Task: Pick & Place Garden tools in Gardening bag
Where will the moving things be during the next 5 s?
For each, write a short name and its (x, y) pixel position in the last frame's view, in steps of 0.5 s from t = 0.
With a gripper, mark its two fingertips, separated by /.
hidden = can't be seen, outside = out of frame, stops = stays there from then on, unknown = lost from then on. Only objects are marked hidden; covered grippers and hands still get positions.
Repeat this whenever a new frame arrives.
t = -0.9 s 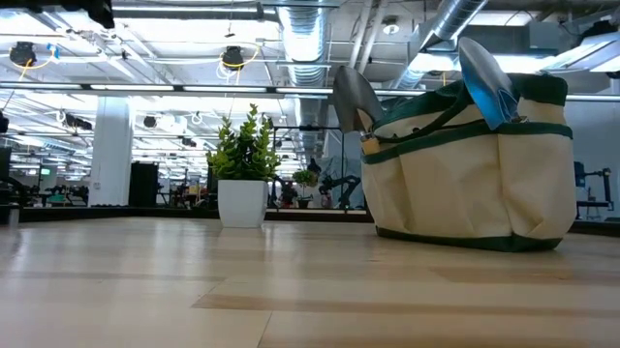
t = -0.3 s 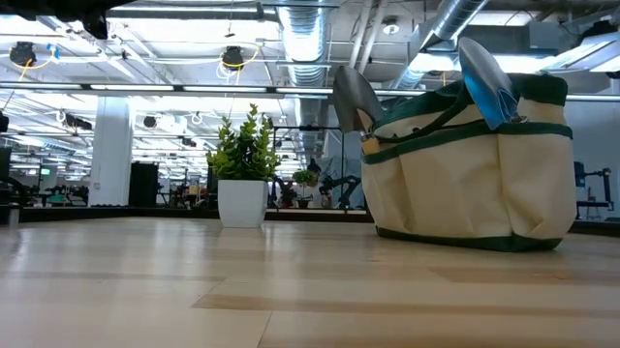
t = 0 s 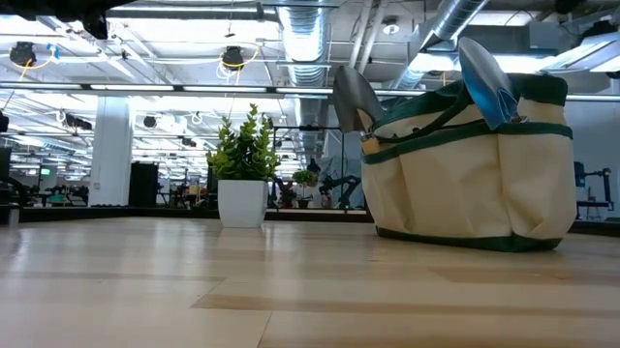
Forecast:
robot's left gripper: outside outside outside (138, 1)/(138, 1) (138, 1)/(138, 1) (138, 1)/(138, 1) (137, 13)/(137, 12) (154, 67)/(154, 67) (155, 77)/(155, 77) stops
robot's right gripper: outside outside (511, 15)/(511, 15) (500, 74)/(500, 74) (526, 66)/(525, 66) stops

